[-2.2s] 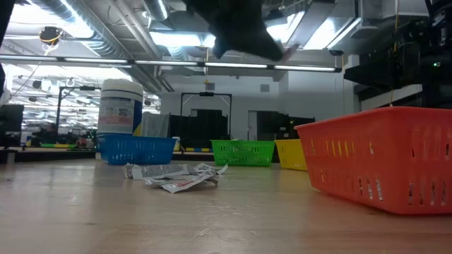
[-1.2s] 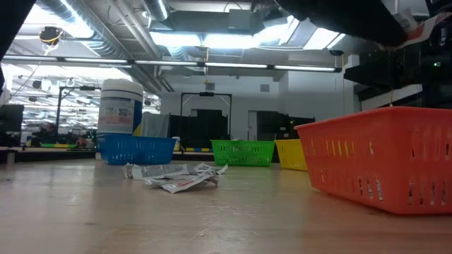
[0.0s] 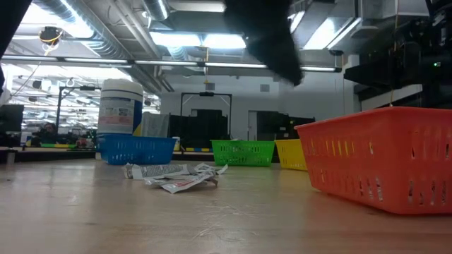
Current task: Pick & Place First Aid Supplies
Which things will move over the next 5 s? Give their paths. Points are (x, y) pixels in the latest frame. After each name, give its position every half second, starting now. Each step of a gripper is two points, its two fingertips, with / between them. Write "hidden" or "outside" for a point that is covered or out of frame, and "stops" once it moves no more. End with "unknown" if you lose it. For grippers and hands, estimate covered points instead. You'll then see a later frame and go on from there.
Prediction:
small white packet: (210, 169) (210, 169) (210, 169) (210, 169) (210, 170) (213, 168) (252, 126) (283, 86) (304, 74) (313, 88) hidden
robot's left gripper: (296, 85)/(296, 79) (233, 101)/(232, 98) (207, 140)/(208, 139) (207, 152)/(204, 151) (206, 174)/(204, 173) (204, 172)/(204, 172) (248, 129)/(248, 129) (277, 86)/(277, 86) (300, 73)/(300, 73) (306, 107)/(306, 107) (297, 99)/(301, 98)

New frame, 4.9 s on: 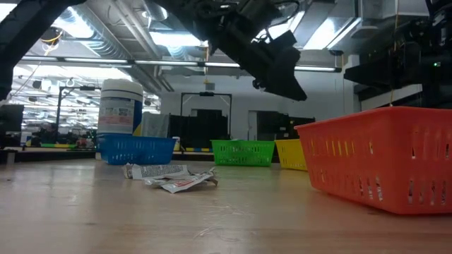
white printed packet: (160, 171) (160, 171) (160, 171) (160, 171) (160, 171) (160, 171) (159, 171) hidden hidden hidden (411, 26)
robot's left gripper: (301, 100)/(305, 100) (293, 80)/(298, 78) (254, 66)/(258, 62) (190, 74)/(190, 70) (160, 121)/(155, 122) (160, 158)/(153, 163) (170, 169)/(167, 168) (166, 174)/(164, 175) (211, 114)/(211, 114) (314, 4)/(314, 4) outside

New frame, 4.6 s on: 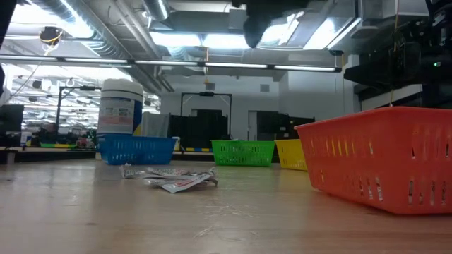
white printed packet: hidden (411, 26) hidden hidden hidden (417, 191) stops
red and white packet: (187, 183) (187, 183) (187, 183) (187, 183) (187, 183) (190, 183) (197, 185) (207, 175) (231, 123) (255, 70) (276, 55)
red and white packet: (173, 182) (173, 182) (173, 182) (173, 182) (173, 182) (176, 182) (184, 182) (195, 172) (219, 124) (243, 76) (264, 62)
crumpled white packet: (198, 178) (198, 178) (198, 178) (198, 178) (198, 178) (199, 178) (204, 178) (207, 178) stops
robot's left gripper: outside (420, 3)/(421, 1) (407, 39)/(415, 28) (315, 84)/(319, 72) (237, 106)/(237, 100) (203, 139)/(205, 139) (190, 182)/(190, 186) (207, 185)/(209, 187) (222, 177)/(222, 177) (265, 65)/(265, 65) (304, 18)/(304, 17)

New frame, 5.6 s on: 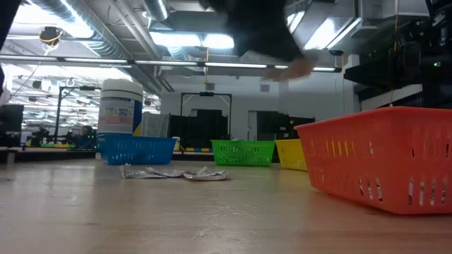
red and white packet: (297, 68) (239, 154) (215, 183) (216, 184) (218, 185) (244, 177) (277, 143) (300, 45) (371, 40) hidden hidden
red and white packet: (285, 73) (219, 157) (196, 183) (198, 184) (199, 185) (210, 186) stops
robot's left gripper: (306, 62)/(306, 62) (242, 154)/(242, 153) (221, 170)/(218, 171) (222, 147)/(208, 148) (235, 187)/(223, 193) (253, 174)/(253, 175) (286, 137)/(286, 138) (310, 43)/(310, 43) (380, 30)/(380, 29) (373, 90)/(379, 85) (311, 115)/(318, 110)

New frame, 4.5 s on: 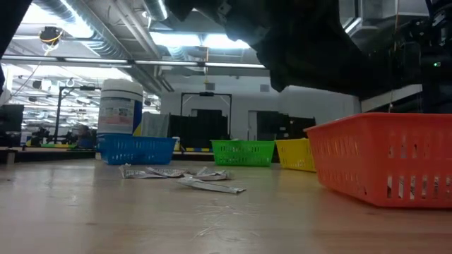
red and white packet: (211, 186) (211, 186) (211, 186) (211, 186) (228, 146) (245, 106) (275, 64) (350, 26) (403, 64) (408, 136) (409, 151)
robot's left gripper: (373, 90)/(379, 85) (311, 115)/(318, 110) (232, 133)/(223, 133) (206, 168)/(193, 173) (210, 187)/(201, 191) (215, 167)/(215, 167) (274, 59)/(274, 59) (350, 25)/(350, 25) (405, 64)/(405, 64) (388, 82)/(391, 81) (366, 94)/(378, 88)

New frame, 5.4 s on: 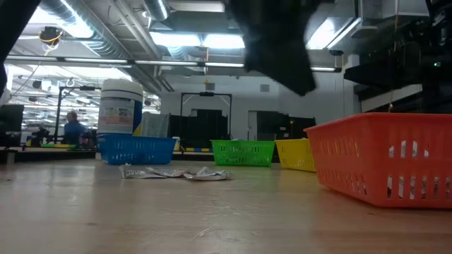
red and white packet: (172, 172) (172, 172) (172, 172) (174, 172) (191, 159) (228, 126) (290, 64) (391, 38) hidden hidden hidden
robot's left gripper: (306, 95)/(313, 90) (214, 125)/(216, 123) (160, 165)/(158, 166) (170, 179)/(167, 180) (184, 172)/(184, 172) (229, 129)/(229, 129) (285, 69)/(285, 69) (379, 46)/(379, 46) (403, 66)/(404, 66) (372, 84)/(382, 76) (310, 86)/(319, 77)

